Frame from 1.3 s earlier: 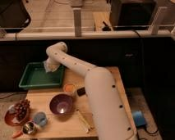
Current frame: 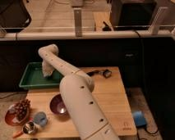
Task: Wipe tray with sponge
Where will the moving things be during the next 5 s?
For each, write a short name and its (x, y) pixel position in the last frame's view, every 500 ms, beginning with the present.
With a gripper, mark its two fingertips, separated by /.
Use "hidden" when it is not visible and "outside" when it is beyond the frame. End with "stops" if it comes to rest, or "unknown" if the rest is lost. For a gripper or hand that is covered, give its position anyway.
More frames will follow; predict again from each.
blue-gray sponge cloth: (48, 74) (50, 76) (52, 78) (54, 78) (57, 74) (56, 73) (48, 77) (46, 79) (57, 79) (61, 73) (54, 71)
green plastic tray: (43, 75) (43, 75) (43, 75) (43, 76) (45, 76) (46, 76) (46, 76) (46, 76) (46, 76) (47, 77) (48, 77)
robot's right gripper: (47, 74)/(46, 74) (43, 77)/(42, 76) (44, 83)/(43, 82) (55, 80)/(54, 80) (60, 73)/(59, 73) (54, 72)/(53, 71) (46, 76)/(45, 75) (46, 82)/(44, 82) (58, 81)/(58, 81) (62, 74)/(61, 74) (54, 73)/(53, 72)

